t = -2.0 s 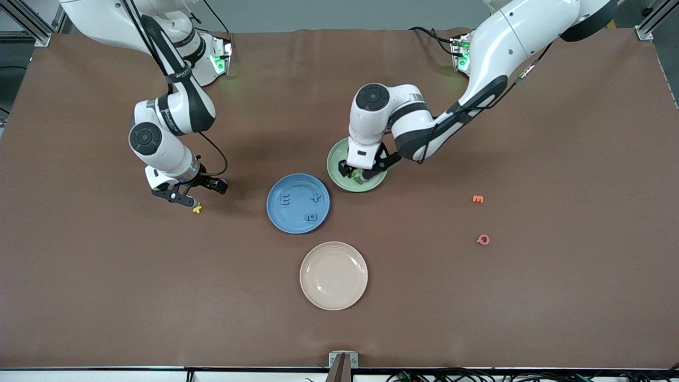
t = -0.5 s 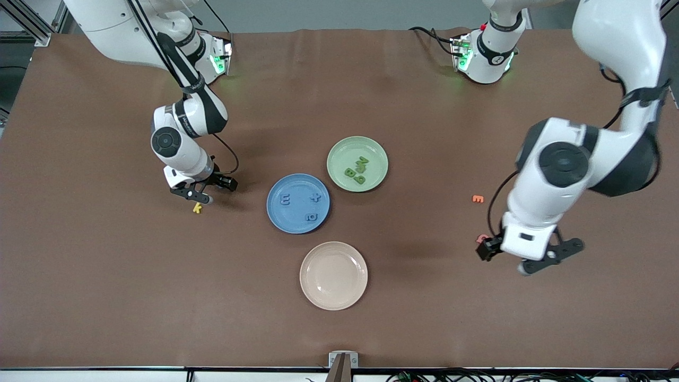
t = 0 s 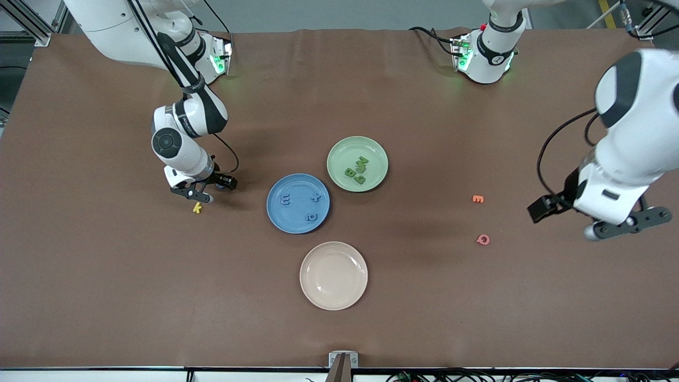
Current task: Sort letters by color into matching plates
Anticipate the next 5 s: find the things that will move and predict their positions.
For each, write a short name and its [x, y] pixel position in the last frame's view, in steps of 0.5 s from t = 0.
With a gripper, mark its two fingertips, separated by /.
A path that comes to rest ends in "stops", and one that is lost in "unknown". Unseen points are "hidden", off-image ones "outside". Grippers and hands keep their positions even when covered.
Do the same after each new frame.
robot's left gripper: [534, 221]/[572, 210] [558, 157]/[600, 149] [561, 124]/[605, 118] [565, 116]/[610, 111] [563, 117]/[608, 112] [580, 121]/[625, 113] [600, 120]/[645, 111] stops
robot's right gripper: [213, 181]/[232, 187] [216, 183]/[231, 187] [219, 184]/[228, 187] [219, 183]/[228, 186] [238, 185]/[247, 189] [284, 180]/[293, 185] [295, 183]/[304, 189] [292, 181]/[307, 192] [284, 184]/[306, 199] [263, 192]/[287, 206] [204, 197]/[233, 205]

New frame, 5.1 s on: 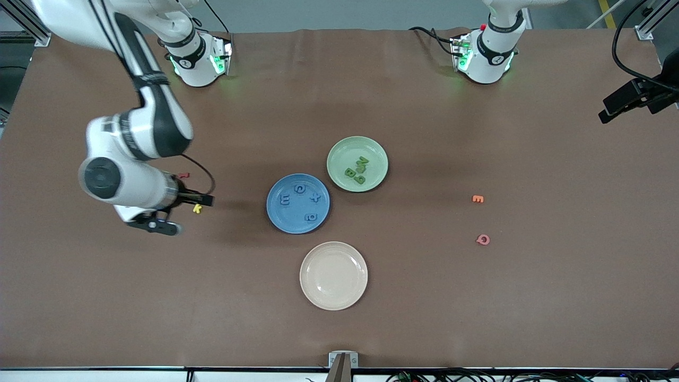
robot's left gripper: [603, 120]/[647, 111] [606, 122]/[651, 113] [610, 126]/[656, 117] [609, 129]/[654, 120] [599, 134]/[644, 125] [568, 154]/[611, 147] [567, 162]/[609, 155] [560, 172]/[603, 165] stops
robot's right gripper: [181, 194]/[211, 201] [93, 175]/[128, 175] [56, 157]/[95, 157] [36, 152]/[77, 153] [25, 152]/[67, 154] [32, 148]/[75, 148] [30, 131]/[73, 131] [19, 119]/[63, 119] [11, 114]/[57, 114] [17, 116]/[61, 116] [21, 108]/[64, 109]

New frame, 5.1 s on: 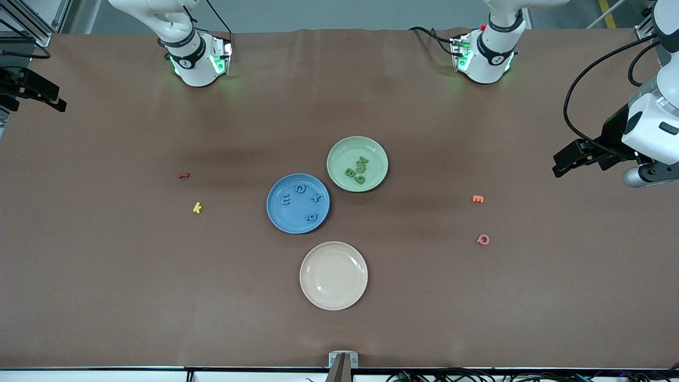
robot's left gripper: [557, 174]/[599, 167] [558, 174]/[600, 167] [562, 175]/[604, 167] [564, 175]/[605, 167] [563, 175]/[605, 167] [563, 175]/[605, 167] [563, 175]/[605, 167] [563, 175]/[605, 167] [563, 175]/[604, 168] [564, 175]/[605, 168] [572, 176]/[613, 168]

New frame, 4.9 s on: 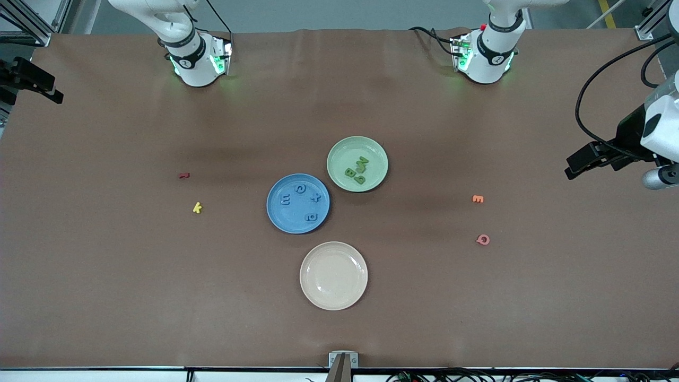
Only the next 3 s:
robot's left gripper: [570, 176]/[611, 168] [573, 176]/[614, 167] [545, 163]/[589, 156] [531, 148]/[576, 140] [545, 135]/[591, 129] [552, 137]/[599, 136] [551, 137]/[596, 136]

